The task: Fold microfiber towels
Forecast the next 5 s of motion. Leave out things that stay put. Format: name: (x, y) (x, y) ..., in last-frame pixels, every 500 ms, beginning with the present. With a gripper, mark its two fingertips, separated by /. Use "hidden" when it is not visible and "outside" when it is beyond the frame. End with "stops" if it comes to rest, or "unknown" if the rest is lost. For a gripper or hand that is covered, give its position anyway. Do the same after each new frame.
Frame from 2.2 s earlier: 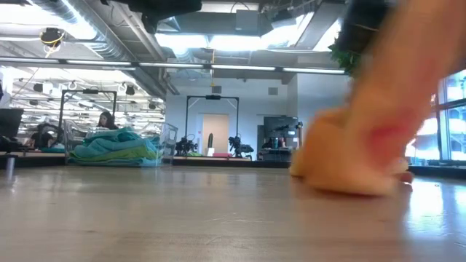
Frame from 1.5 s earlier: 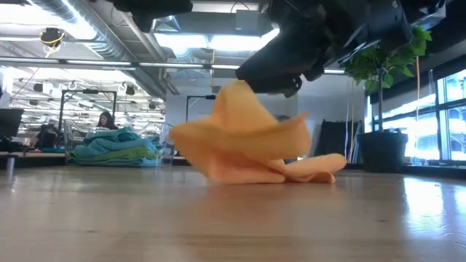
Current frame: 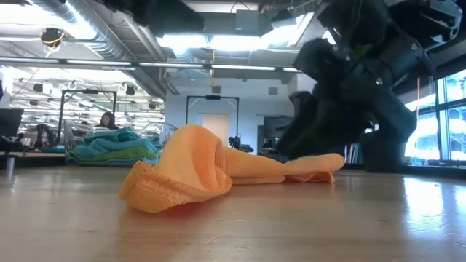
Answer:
robot's left gripper: (204, 27)/(203, 23) (250, 29)/(252, 26) (259, 19)/(262, 14) (259, 35)/(264, 27) (251, 32)/(257, 27) (251, 32)/(257, 26) stops
robot's right gripper: (288, 152)/(277, 146) (357, 179)/(332, 166) (404, 159)/(371, 144) (437, 188)/(399, 171) (390, 181)/(364, 171) (356, 186)/(338, 176) (338, 183)/(326, 173) (339, 178)/(330, 169) (318, 176)/(312, 168) (309, 180)/(305, 173) (332, 167)/(331, 166)

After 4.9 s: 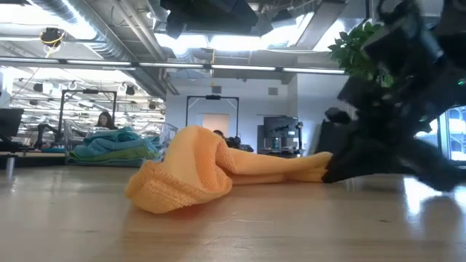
orange microfiber towel: (217, 170) (248, 154) (250, 163) (253, 172) (266, 182) (266, 185) (267, 186) (270, 188) (273, 191) stops
robot's left gripper: (251, 29)/(256, 23) (251, 29)/(256, 23) (252, 28)/(257, 21) (269, 2)/outside outside outside outside (130, 25)/outside (124, 139)/(93, 140) (106, 162)/(45, 171) (117, 180)/(43, 196)
robot's right gripper: (326, 179)/(325, 178) (351, 70)/(350, 70) outside (372, 41)/(370, 41) outside outside outside outside outside outside outside

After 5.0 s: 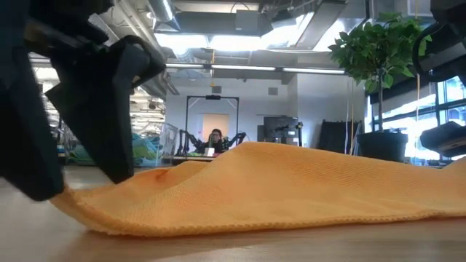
orange microfiber towel: (273, 191) (275, 194) (278, 193) (281, 162) (272, 100) (278, 77) (317, 75) (299, 108) (266, 84) (415, 6) (271, 154)
robot's left gripper: (117, 180)/(43, 196) (113, 218)/(35, 261) (101, 236)/(98, 238) (138, 86)/(138, 86) (170, 16)/(170, 16) outside outside outside outside outside (160, 72)/(160, 72)
robot's right gripper: outside outside outside (440, 101)/(439, 101) (348, 17)/(348, 17) outside outside (378, 19)/(378, 19) outside outside (369, 65)/(368, 64)

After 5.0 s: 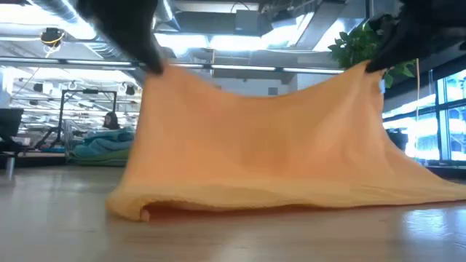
orange microfiber towel: (271, 154) (257, 170) (247, 180) (243, 186) (240, 191) (240, 191) (237, 191) (236, 194) (232, 194) stops
robot's left gripper: (160, 72)/(160, 72) (130, 113)/(130, 113) (108, 134)/(108, 134) (92, 134)/(95, 140) (110, 121)/(114, 122) (187, 129)/(191, 129) (200, 173)/(205, 174) (175, 162)/(176, 164) (162, 153)/(162, 154) (192, 178)/(192, 178) (223, 190)/(223, 190)
robot's right gripper: (369, 65)/(368, 64) (350, 106)/(349, 106) (333, 135)/(332, 134) (313, 124)/(308, 115) (336, 123)/(324, 121) (330, 174)/(322, 172) (308, 160)/(303, 158) (332, 124)/(320, 129) (372, 156)/(359, 153) (353, 177)/(346, 173) (301, 159)/(298, 156)

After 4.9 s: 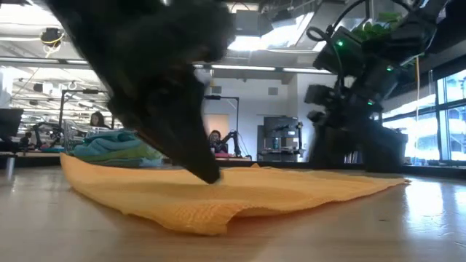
orange microfiber towel: (222, 193) (243, 196) (240, 195) (237, 196) stops
robot's left gripper: (215, 181)/(215, 181) (254, 168)/(254, 168) (174, 125)/(174, 125) (179, 181)/(179, 181) (213, 194)/(213, 194) (234, 164)/(234, 164) (174, 125)/(174, 125) (157, 144)/(158, 143) (174, 132)/(174, 132) (177, 133)/(177, 133) (178, 132)/(178, 132)
robot's right gripper: (315, 166)/(311, 163) (293, 159)/(291, 157) (307, 143)/(301, 143) (335, 165)/(328, 163) (292, 180)/(287, 177) (299, 136)/(292, 136) (442, 96)/(406, 90) outside/(390, 173) outside/(401, 167) outside/(421, 211) (458, 242)/(397, 203)

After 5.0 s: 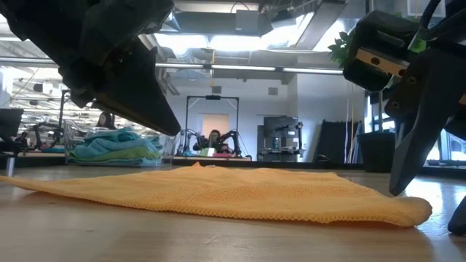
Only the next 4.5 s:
orange microfiber towel: (234, 194) (234, 194) (234, 195) (243, 190) (258, 194) (258, 194) (259, 195) (261, 195) (264, 193) (268, 190)
robot's left gripper: (178, 132)/(178, 132) (197, 131)/(198, 131) (194, 130)/(194, 130) (139, 148)/(139, 148) outside (62, 154)/(25, 160) (53, 191)/outside (79, 201)/(35, 224) (84, 202)/(81, 205) (82, 154)/(82, 154)
robot's right gripper: (458, 242)/(397, 203) (422, 230)/(382, 205) (407, 219)/(401, 216) outside outside outside outside outside outside outside

